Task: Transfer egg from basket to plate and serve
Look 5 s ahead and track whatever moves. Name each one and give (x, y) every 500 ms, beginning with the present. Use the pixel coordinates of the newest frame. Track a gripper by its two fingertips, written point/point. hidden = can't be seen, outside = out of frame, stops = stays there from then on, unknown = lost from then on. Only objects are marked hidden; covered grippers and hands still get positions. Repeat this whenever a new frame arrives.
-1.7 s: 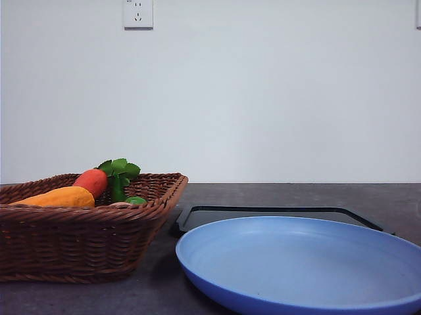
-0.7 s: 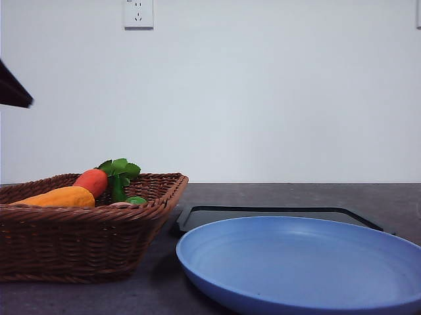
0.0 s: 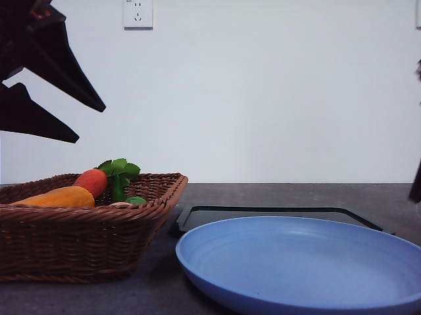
brown egg: (120, 217) (120, 217) (120, 217) (120, 217) (120, 217) (113, 216) (113, 209) (160, 111) (276, 70) (302, 161) (311, 167)
blue plate: (305, 267) (308, 261) (310, 256) (330, 221) (355, 177) (355, 180) (355, 180) (353, 184) (315, 181) (320, 191) (326, 199)
robot's left gripper: (85, 132)/(104, 109) (87, 130)/(106, 107) (86, 133)/(111, 101) (93, 170)/(128, 144) (103, 240)/(142, 220) (115, 239)/(138, 227) (115, 237)/(134, 228) (163, 122)/(178, 108) (291, 72)/(310, 56) (320, 166)/(343, 161) (300, 177)/(351, 165)
robot's right gripper: (418, 210)/outside (381, 266)/(396, 276) (387, 262)/(387, 262) outside outside outside outside outside (414, 183)/(414, 183) (419, 188)/(419, 188) outside

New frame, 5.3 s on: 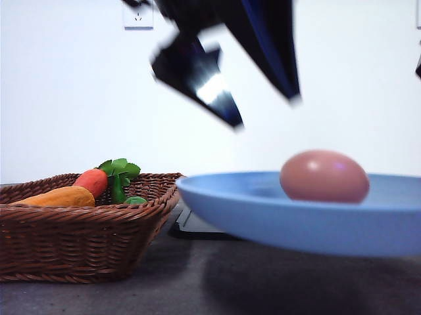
brown egg: (324, 179) (283, 188) (254, 199) (247, 203) stops
blue plate: (332, 214) (310, 196) (288, 205) (281, 208) stops
robot's left gripper: (264, 115)/(308, 90) outside outside outside outside (68, 24)/(68, 24) (32, 37)/(32, 37) outside outside outside outside
robot's right gripper: outside (378, 202)/(378, 202) (336, 207)/(336, 207) (331, 212)/(344, 221) (360, 138)/(361, 138) (379, 47)/(379, 47) (386, 64)/(386, 64) (380, 73)/(380, 73) stops

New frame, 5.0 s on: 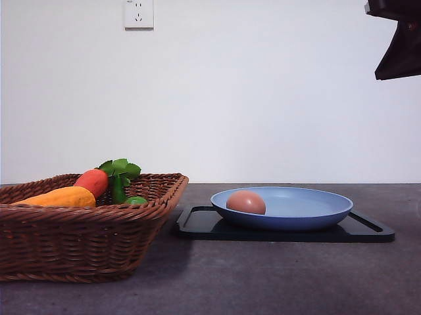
robot's right gripper: (380, 72)/(380, 72) (380, 72)/(380, 72) (380, 72)/(380, 72) outside outside outside outside stops

